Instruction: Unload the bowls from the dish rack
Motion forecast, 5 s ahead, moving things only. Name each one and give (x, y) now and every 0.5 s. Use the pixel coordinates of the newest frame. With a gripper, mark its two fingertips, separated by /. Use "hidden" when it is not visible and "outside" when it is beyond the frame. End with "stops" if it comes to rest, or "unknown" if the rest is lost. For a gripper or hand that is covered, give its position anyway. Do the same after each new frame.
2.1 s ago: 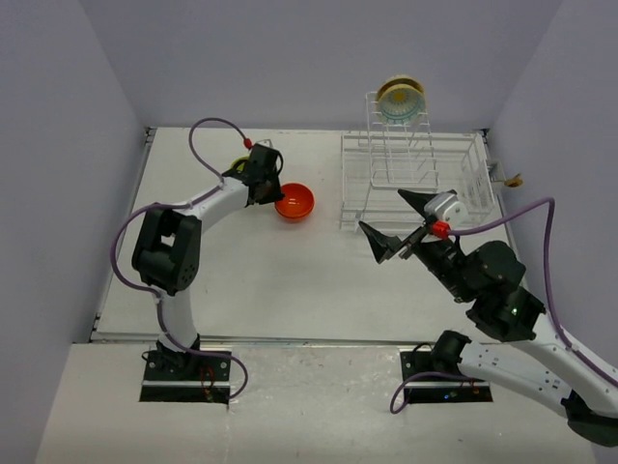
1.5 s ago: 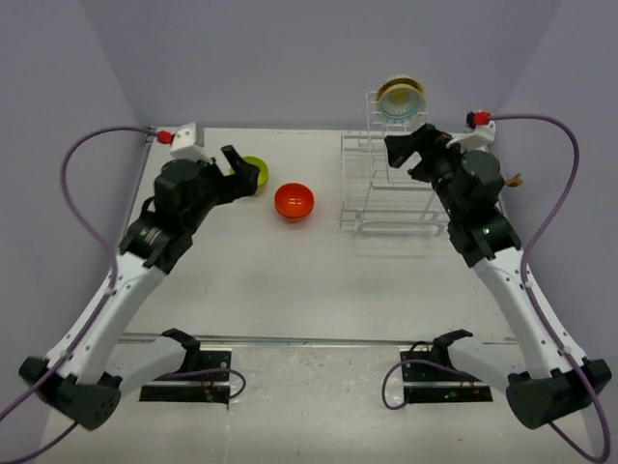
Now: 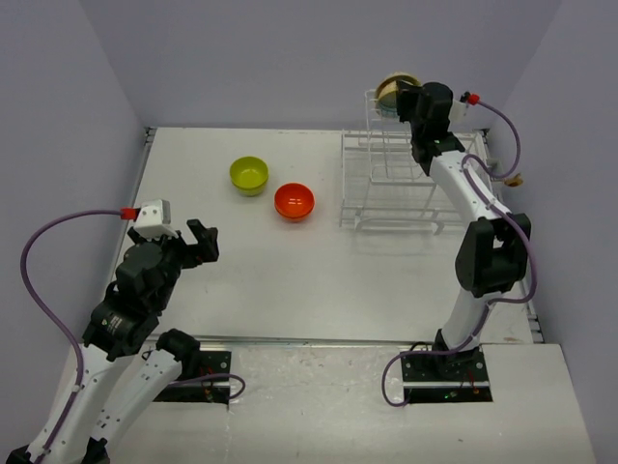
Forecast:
blue and yellow patterned bowl: (400, 100) (403, 96) (411, 88) (402, 76) hidden hidden hidden hidden (265, 246) stops
robot's left gripper: (177, 232)/(215, 228) (177, 232)/(215, 228) (177, 232)/(214, 228) (158, 233)/(196, 222) (145, 235)/(182, 220) (125, 247)/(161, 225) (97, 267)/(128, 236) (97, 266)/(128, 236) (139, 241)/(175, 222) (147, 236)/(184, 221) (147, 236)/(184, 221)
robot's right gripper: (400, 84)/(400, 85) (405, 85)/(405, 85) (416, 77)/(416, 77) (396, 71)/(396, 71) (328, 122)/(329, 122) (260, 217)/(261, 217) (265, 264)/(265, 262) (253, 275)/(259, 241) (389, 79)/(411, 102) (393, 74)/(395, 104) (399, 50)/(399, 78)

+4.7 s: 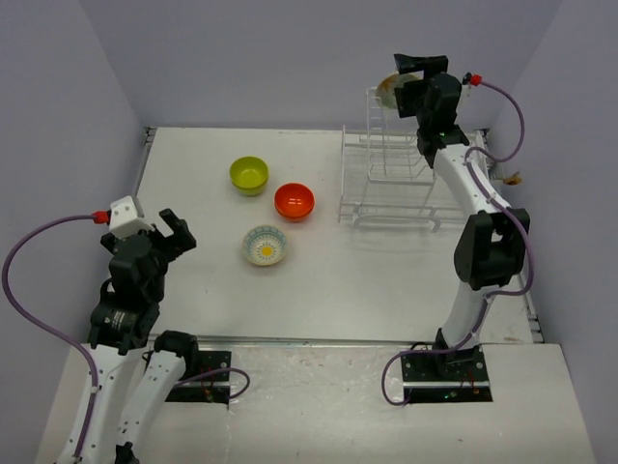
cream floral bowl: (400, 91) (400, 91) (399, 87) (401, 70) (321, 110) (240, 160) hidden hidden hidden hidden hidden
robot's left gripper: (146, 236)/(183, 221) (146, 236)/(184, 221) (147, 236)/(184, 221) (146, 236)/(184, 221) (130, 243)/(166, 224) (96, 269)/(126, 239) (96, 269)/(126, 239) (97, 268)/(128, 239) (97, 268)/(128, 239) (124, 244)/(161, 222) (122, 235)/(162, 216)
robot's right gripper: (397, 57)/(397, 88) (398, 63)/(398, 84) (397, 72)/(397, 72) (401, 64)/(401, 65) (320, 63)/(321, 63) (247, 231)/(247, 231) (264, 256)/(264, 256) (271, 253)/(270, 252) (272, 258)/(269, 244) (318, 221)/(343, 188) (449, 217)/(492, 223)

